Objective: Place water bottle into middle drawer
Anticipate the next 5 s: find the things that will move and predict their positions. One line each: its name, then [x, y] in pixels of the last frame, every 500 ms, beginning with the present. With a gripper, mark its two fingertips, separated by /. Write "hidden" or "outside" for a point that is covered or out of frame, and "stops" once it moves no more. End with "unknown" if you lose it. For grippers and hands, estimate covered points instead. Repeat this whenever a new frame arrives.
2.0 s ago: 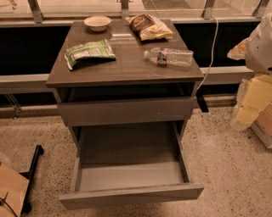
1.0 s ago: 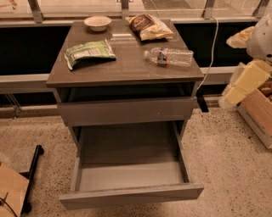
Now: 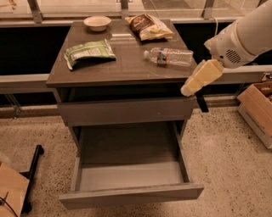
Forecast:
clear plastic water bottle: [169, 57] [169, 57] [169, 57] [169, 57] [169, 57] [169, 57] [169, 57] [168, 55] [167, 53] [163, 49] [154, 54]
robot gripper with yellow fingers: [184, 92]/[205, 44] [179, 85]/[202, 40] [175, 83]/[201, 42] [172, 76]/[200, 44] [173, 71]/[200, 44] [171, 67]/[196, 44] [169, 64]/[190, 45] [171, 62]/[185, 47] [173, 61]/[180, 50] [172, 58]/[178, 46] [165, 64]/[172, 48]

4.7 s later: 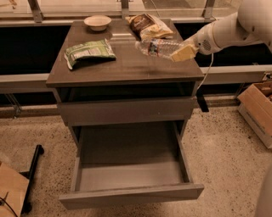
clear plastic water bottle: [162, 49] [149, 56] [139, 68] [134, 84] [131, 103] [131, 115] [130, 121] [129, 128] [130, 136] [132, 143] [132, 145]
robot gripper with yellow fingers: [171, 58]/[177, 46] [162, 66]/[169, 50] [154, 78]/[160, 58] [147, 95]/[155, 78] [144, 114]/[152, 98] [142, 127]/[150, 113] [141, 132]/[149, 117] [140, 138]/[148, 124] [141, 144]/[148, 131] [142, 150]/[148, 138] [142, 152]/[148, 139]

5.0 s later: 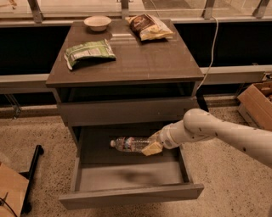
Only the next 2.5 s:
clear plastic water bottle: [132, 145] [128, 149] [126, 153] [127, 156] [127, 160] [126, 164]
robot gripper with yellow fingers: [142, 152]/[148, 139] [138, 155]/[144, 144] [136, 159]/[142, 148] [136, 163]/[142, 152] [136, 168]/[142, 157] [135, 172]/[141, 161]

